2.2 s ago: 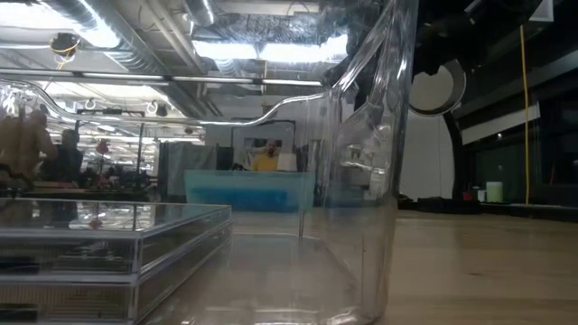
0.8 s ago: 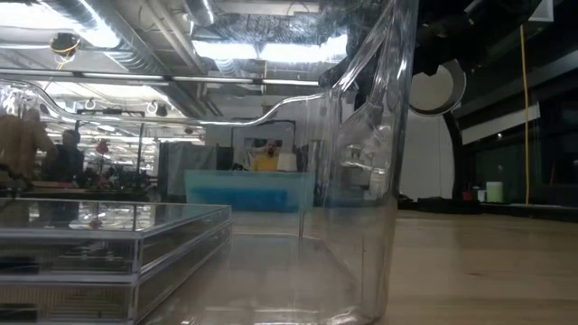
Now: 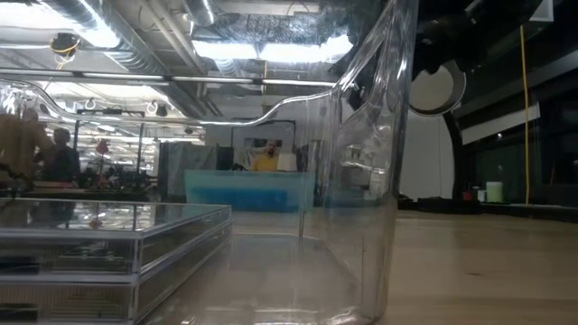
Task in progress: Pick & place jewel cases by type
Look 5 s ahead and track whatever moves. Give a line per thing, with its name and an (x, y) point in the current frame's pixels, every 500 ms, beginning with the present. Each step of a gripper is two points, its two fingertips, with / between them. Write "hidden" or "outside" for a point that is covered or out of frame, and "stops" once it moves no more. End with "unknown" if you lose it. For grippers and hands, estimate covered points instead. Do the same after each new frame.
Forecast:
clear plastic bin: (194, 172) (194, 172) (194, 172) (194, 172) (195, 172) (199, 172) (200, 172) (204, 171) (231, 170) (235, 170) (190, 171)
jewel case with black insert: hidden hidden hidden hidden (110, 31) (98, 55) (79, 95) (68, 95) (36, 95) hidden hidden
clear jewel case with dark tray: (95, 235) (95, 235) (95, 235) (95, 235) (94, 235) (92, 237) (91, 238) (89, 240) (67, 247) (56, 236) (46, 230)
clear jewel case with dark tray: (95, 273) (95, 273) (95, 273) (95, 273) (94, 273) (92, 276) (91, 277) (90, 278) (78, 284) (64, 272) (52, 263)
robot's right gripper: (331, 69)/(331, 70) (364, 41)/(363, 42) (375, 33)/(374, 34) (381, 30)/(380, 31) (382, 32)/(381, 33) (382, 32)/(381, 34) (382, 32)/(382, 33) (383, 32)/(382, 34) (384, 36)/(383, 38) (383, 38)/(382, 39) (382, 42)/(382, 43)

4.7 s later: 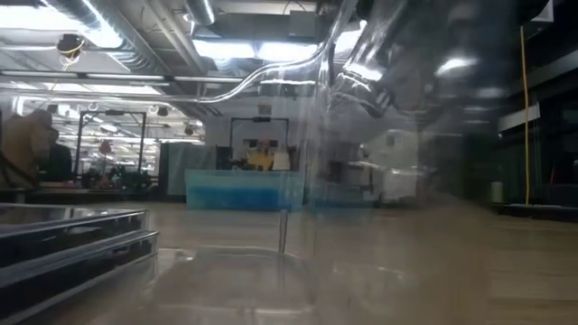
clear plastic bin: (237, 170) (167, 172) stops
clear jewel case with dark tray: (59, 268) (49, 261) stops
robot's left gripper: outside outside outside outside outside outside outside (145, 45)/(145, 45) (158, 56)/(158, 56) (159, 86)/(159, 86) (144, 72)/(143, 72)
robot's right gripper: (383, 38)/(382, 39) (383, 44)/(382, 45) (385, 46)/(384, 48) (393, 59)/(392, 60) outside outside (465, 41)/(465, 42) (448, 27)/(447, 27) (448, 27)/(448, 28) (448, 28)/(448, 28) (438, 19)/(437, 20)

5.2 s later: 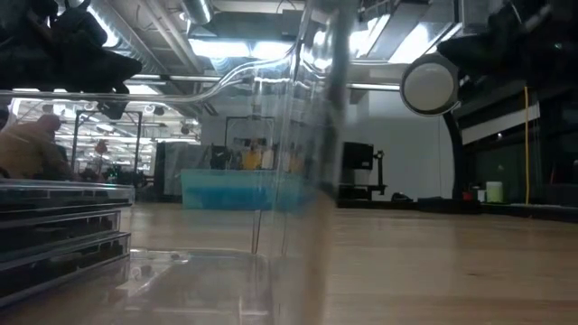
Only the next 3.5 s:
robot's right gripper: (437, 42)/(437, 42) (468, 41)/(468, 41) (464, 67)/(463, 67) (464, 78)/(464, 79) stops

